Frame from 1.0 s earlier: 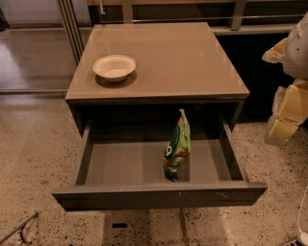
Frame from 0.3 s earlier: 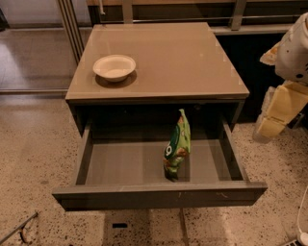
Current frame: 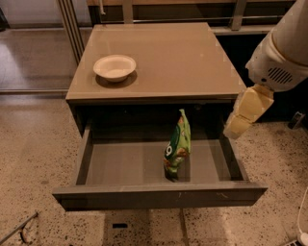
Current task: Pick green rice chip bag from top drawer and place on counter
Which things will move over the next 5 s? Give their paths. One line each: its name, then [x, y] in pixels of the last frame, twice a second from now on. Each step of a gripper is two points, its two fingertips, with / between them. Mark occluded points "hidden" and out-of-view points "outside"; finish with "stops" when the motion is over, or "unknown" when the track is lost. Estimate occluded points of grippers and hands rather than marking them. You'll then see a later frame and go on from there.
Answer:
robot gripper with yellow fingers: [229, 135]/[247, 67] [197, 131]/[226, 82] [182, 130]/[214, 91] [182, 133]/[212, 96] [178, 145]/[206, 109] [172, 155]/[199, 121] [163, 160]/[191, 127] [159, 160]/[185, 129] [160, 158]/[184, 131] [167, 153]/[179, 139] [172, 147]/[177, 142]

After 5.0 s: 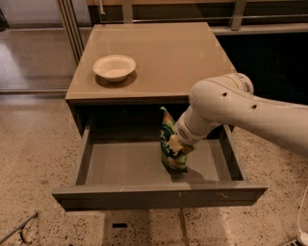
green rice chip bag: [175, 141] [170, 135] [167, 125] [166, 97] [167, 92] [176, 68] [181, 55] [183, 52] [183, 54] stops
robot gripper with yellow fingers: [172, 147]/[177, 142] [170, 138]/[174, 134] [168, 128]/[173, 124] [169, 102]/[173, 98] [169, 97]/[174, 92] [178, 73]/[182, 68] [184, 61]/[187, 56] [188, 59]/[190, 54] [187, 61]/[190, 56] stops

